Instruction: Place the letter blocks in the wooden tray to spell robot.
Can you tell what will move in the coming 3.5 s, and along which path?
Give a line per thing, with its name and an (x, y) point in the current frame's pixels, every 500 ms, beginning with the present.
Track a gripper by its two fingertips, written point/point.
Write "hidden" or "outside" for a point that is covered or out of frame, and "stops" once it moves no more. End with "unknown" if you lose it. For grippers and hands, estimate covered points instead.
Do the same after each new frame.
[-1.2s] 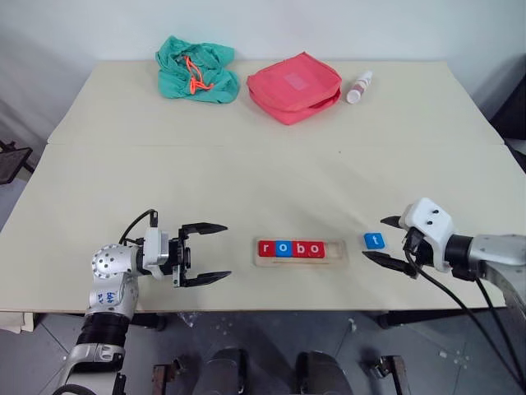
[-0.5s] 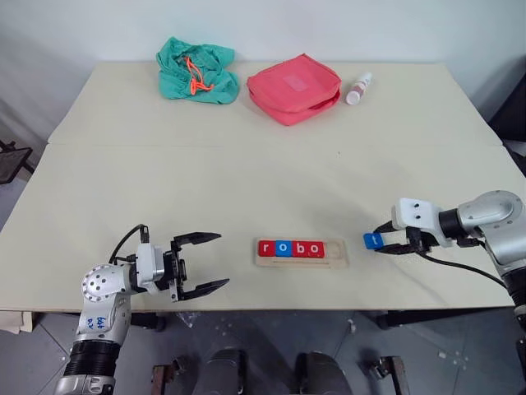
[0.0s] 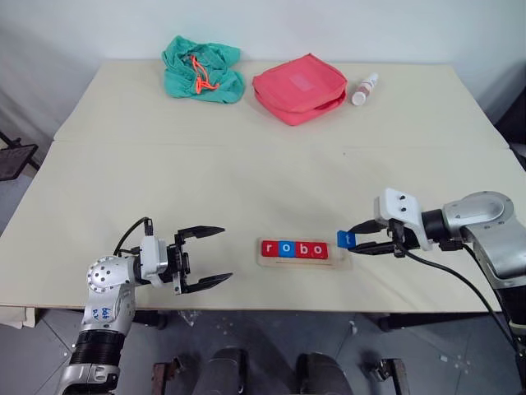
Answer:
blue letter t block: (346, 239) (339, 248) stops
left gripper: (225, 230)/(233, 273) (227, 230)/(233, 275) (227, 229)/(234, 273) (228, 225)/(235, 269) (225, 230)/(233, 274) (216, 221)/(227, 263) (196, 204)/(213, 241) (178, 193)/(199, 229)
right gripper: (348, 231)/(348, 250) (341, 239)/(340, 258) (335, 234)/(336, 252) (327, 229)/(329, 248) (324, 241)/(327, 245) (338, 233)/(339, 246) (371, 218)/(368, 246) (403, 216)/(394, 253)

